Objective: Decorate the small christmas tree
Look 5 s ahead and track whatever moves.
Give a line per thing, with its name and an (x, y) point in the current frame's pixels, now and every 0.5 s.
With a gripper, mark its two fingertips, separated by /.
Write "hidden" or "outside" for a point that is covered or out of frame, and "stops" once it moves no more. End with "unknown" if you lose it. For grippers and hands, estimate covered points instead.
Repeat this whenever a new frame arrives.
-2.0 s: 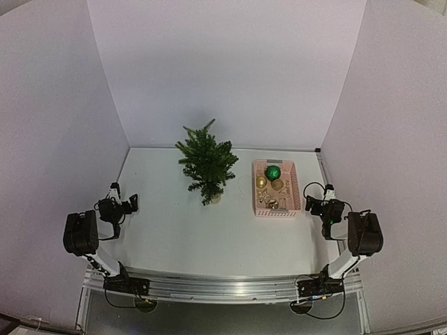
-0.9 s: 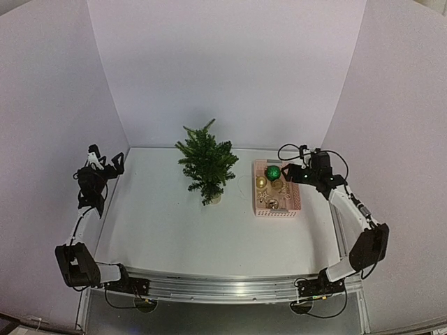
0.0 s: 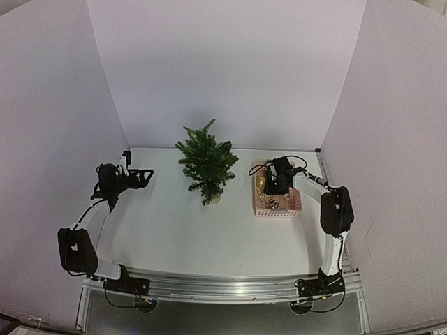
string lights with clear battery box: (281, 202) (281, 202) (281, 202) (281, 202) (281, 202) (284, 199) (288, 196) (288, 195) (270, 203) (252, 211) (237, 218)
shiny gold bauble: (273, 204) (272, 204) (274, 205) (274, 206) (275, 206) (273, 201) (272, 195) (270, 191) stops
left gripper: (153, 170)/(153, 170) (154, 170)/(154, 170) (154, 171)/(154, 171) (155, 172)/(155, 172) (156, 172)/(156, 172) (156, 171)/(156, 171) (155, 170)/(155, 170) (156, 168)/(156, 169) (160, 159)/(162, 169) (164, 150)/(168, 168) (177, 152)/(180, 178)
right gripper: (265, 193)/(266, 188) (265, 193)/(265, 191) (267, 192)/(267, 191) (271, 182)/(271, 181) (278, 154)/(278, 152) (291, 131)/(292, 129) (307, 109)/(308, 107) (314, 94)/(315, 93) (286, 112)/(287, 110) (258, 130)/(259, 128) (236, 144)/(236, 142)

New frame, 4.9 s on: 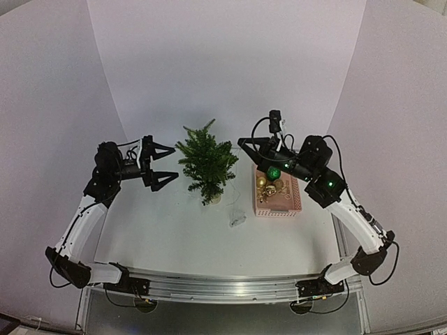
left gripper: (175, 149)/(179, 174) (188, 168)/(190, 201) (202, 183)/(202, 211) (210, 190)/(210, 202) (202, 175)/(202, 177) (178, 133)/(178, 135) (164, 124)/(165, 125) (158, 122)/(159, 124) (161, 115)/(162, 116) (162, 98)/(163, 100) (157, 85)/(158, 85)
right gripper: (237, 142)/(238, 140) (224, 153)/(225, 151) (218, 156)/(219, 154) (218, 156)/(219, 154) (217, 153)/(218, 151) (215, 147)/(216, 145) (200, 143)/(201, 142) (189, 141)/(189, 140) (183, 142)/(184, 141) (184, 143)/(190, 137) (205, 124)/(209, 119)

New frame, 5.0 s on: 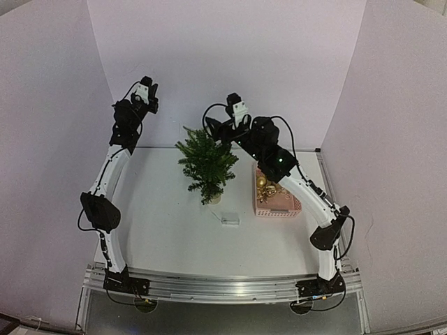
string lights with clear battery box: (229, 218) (213, 219) stops
left gripper: (156, 84)/(157, 84) (152, 84)/(153, 84) (168, 108)/(169, 109) (189, 123)/(190, 124) (203, 137)/(203, 139) (207, 143)/(207, 144) (213, 147)/(213, 148) (214, 147)/(214, 149) (216, 147)/(216, 149) (211, 146)/(212, 152) (205, 144)/(208, 157)
right gripper: (206, 123)/(210, 117) (234, 110)/(238, 105) (235, 125)/(239, 121) (232, 129)/(236, 125) (228, 136)/(232, 132) (222, 150)/(222, 139) (220, 152)/(220, 142) (225, 153)/(225, 150) (231, 148)/(231, 147) (237, 142)/(237, 141) (244, 135)/(244, 133)

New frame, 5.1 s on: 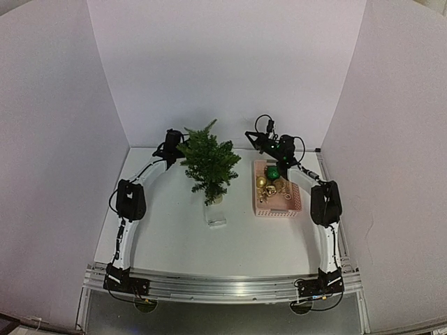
left gripper: (204, 143)/(207, 158) (189, 143)/(193, 160) (170, 137)/(176, 155) (170, 128)/(177, 148) (193, 122)/(196, 139) (212, 131)/(213, 141) (225, 134)/(228, 141) (227, 131)/(230, 144) (228, 130)/(230, 143) (230, 131)/(231, 137) (231, 133)/(231, 134)
right gripper: (245, 133)/(246, 132) (255, 124)/(255, 123) (260, 120)/(260, 119) (251, 133)/(252, 131) (229, 152)/(229, 151) (231, 149)/(231, 148) (231, 150)/(231, 148) (234, 149)/(234, 148) (236, 149)/(236, 148) stops

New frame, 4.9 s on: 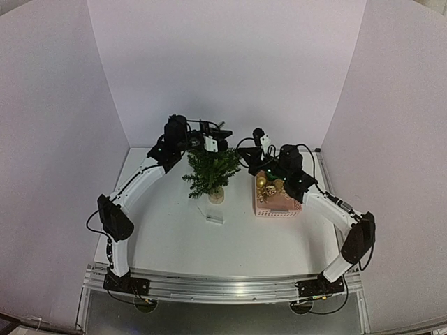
left gripper: (232, 132)/(232, 133) (228, 136)/(228, 138) (211, 142)/(211, 143) (200, 152)/(200, 153) (197, 156)/(197, 157) (198, 163)/(198, 164) (200, 163)/(200, 165) (195, 158)/(197, 171) (186, 153)/(191, 174) (169, 143)/(177, 170) (159, 150)/(171, 169)
right gripper: (237, 150)/(237, 149) (234, 152)/(244, 145) (234, 153)/(246, 144) (234, 154)/(246, 144) (234, 152)/(247, 144) (234, 152)/(247, 144) (234, 152)/(247, 144) (236, 157)/(251, 148) (241, 160)/(258, 154) (274, 172)/(278, 163) (266, 187)/(269, 178)

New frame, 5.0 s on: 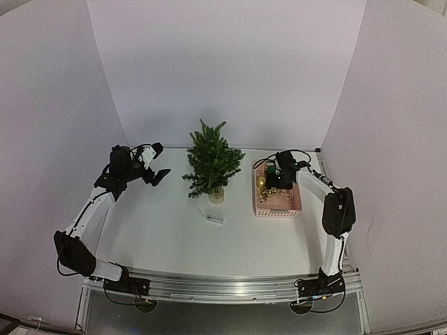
shiny gold bauble: (270, 191) (270, 191) (270, 190) (270, 186) (270, 175) (254, 168) (249, 163) (246, 162) (247, 170) (249, 171) (246, 176)
right gripper: (265, 188)/(269, 179) (266, 193)/(269, 185) (266, 193)/(269, 185) (265, 188)/(269, 181) (265, 174)/(270, 167) (248, 168)/(255, 162) (243, 163)/(250, 157) (240, 162)/(247, 156) (241, 170)/(248, 164) (242, 170)/(249, 165) (240, 175)/(247, 170)

